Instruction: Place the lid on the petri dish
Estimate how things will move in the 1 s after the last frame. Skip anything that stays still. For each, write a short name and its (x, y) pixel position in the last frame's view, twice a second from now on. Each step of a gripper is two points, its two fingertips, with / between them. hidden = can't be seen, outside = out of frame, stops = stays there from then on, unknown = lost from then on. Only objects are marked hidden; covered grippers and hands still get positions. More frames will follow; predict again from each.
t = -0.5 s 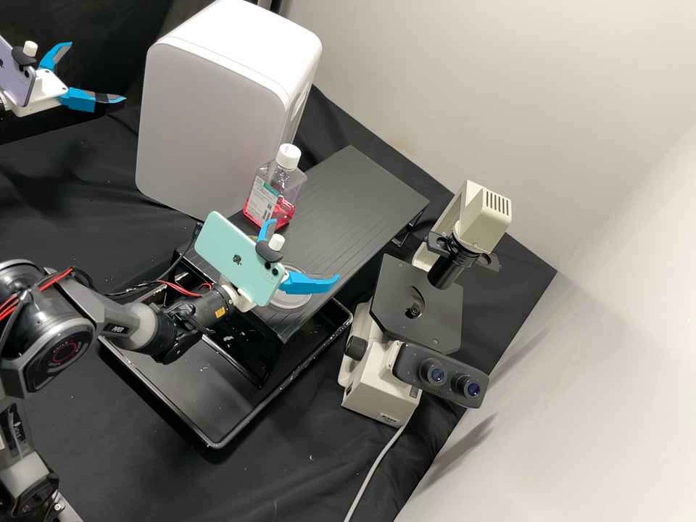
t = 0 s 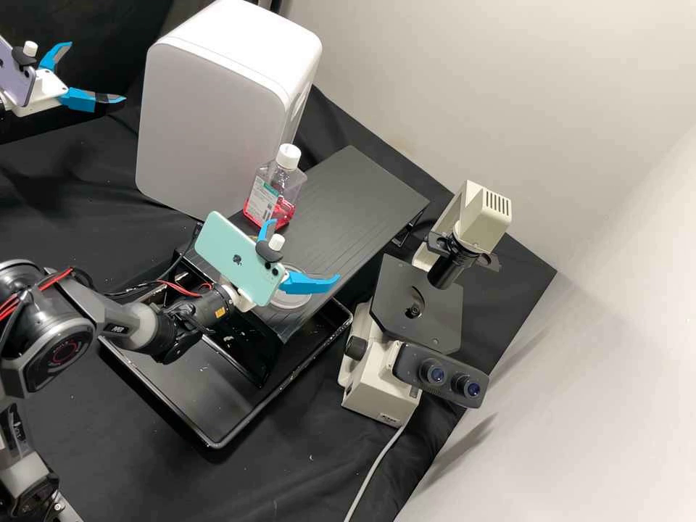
left gripper: (72, 43)/(126, 99) (102, 69)/(144, 132) (117, 113)/(139, 185)

